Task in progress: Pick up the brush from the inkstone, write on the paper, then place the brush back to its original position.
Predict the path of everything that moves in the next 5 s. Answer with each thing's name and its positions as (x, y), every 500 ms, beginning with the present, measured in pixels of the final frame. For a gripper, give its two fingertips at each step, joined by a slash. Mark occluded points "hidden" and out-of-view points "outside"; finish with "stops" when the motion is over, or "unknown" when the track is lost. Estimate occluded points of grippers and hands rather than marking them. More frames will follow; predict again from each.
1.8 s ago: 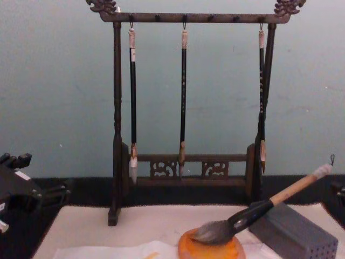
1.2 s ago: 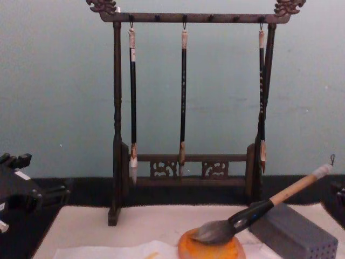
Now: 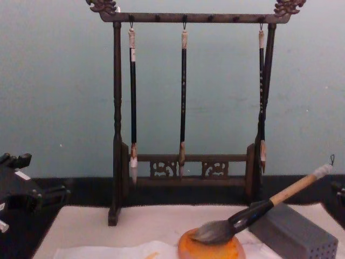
robot's right gripper: (334, 183)/outside (332, 182)/outside (323, 174)/outside (316, 167)/(344, 191) (301, 164)/(324, 195) (289, 165)/(309, 198) (286, 162)/(306, 194) (286, 162)/(306, 194) (289, 168)/(301, 187) (295, 176)/(298, 181) (295, 174)/(299, 180)

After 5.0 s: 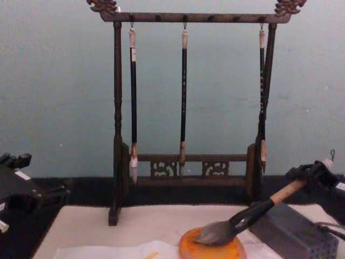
large calligraphy brush with wooden handle: (261, 207) (263, 189) (265, 171) (259, 163) (241, 160) (215, 166) (194, 182) (181, 203) (176, 206) (178, 211) (186, 212)
robot's right gripper: (295, 174)/(299, 180) (293, 146)/(296, 152) (285, 123)/(290, 127) (272, 109)/(278, 110) (248, 103)/(254, 103) (216, 102)/(223, 101) (187, 122)/(194, 120) (172, 138)/(179, 135) (165, 139)/(172, 135) (168, 147)/(175, 144) (178, 147)/(184, 144)

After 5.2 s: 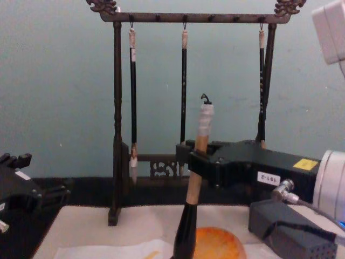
large calligraphy brush with wooden handle: (190, 211) (200, 207) (206, 202) (209, 193) (215, 174) (237, 162) (255, 156) (257, 170) (255, 176) (254, 182) (254, 188)
robot's right gripper: (181, 147)/(188, 144) (192, 144)/(198, 141) (198, 141)/(205, 138) (198, 137)/(205, 133) (209, 107)/(216, 105) (242, 86)/(248, 86) (268, 107)/(274, 110) (274, 122)/(279, 125) (272, 128)/(277, 132) (272, 136)/(277, 139) (274, 143)/(279, 147)

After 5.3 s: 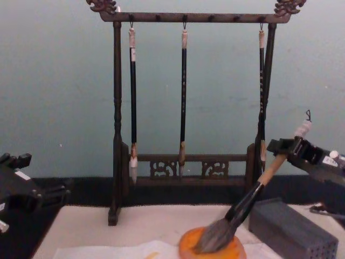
large calligraphy brush with wooden handle: (254, 192) (256, 192) (256, 192) (257, 193) (258, 195) (259, 197) (262, 200) (265, 204) (270, 207) (272, 209) (274, 210)
robot's right gripper: (275, 144)/(280, 148) (277, 145)/(282, 148) (277, 144)/(281, 148) (270, 140)/(285, 151) (265, 135)/(291, 156) (264, 135)/(291, 156) (269, 138)/(296, 159) (278, 145)/(305, 166) (285, 150)/(313, 172) (292, 155)/(319, 177) (292, 159)/(321, 181)

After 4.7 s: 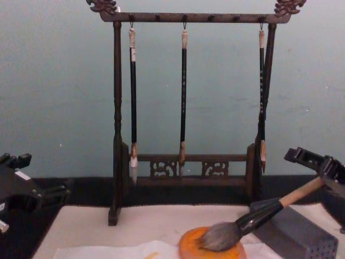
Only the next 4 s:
robot's right gripper: (292, 154)/(319, 176) (294, 163)/(323, 184) (302, 172)/(333, 192) (309, 172)/outside (303, 197)/outside stops

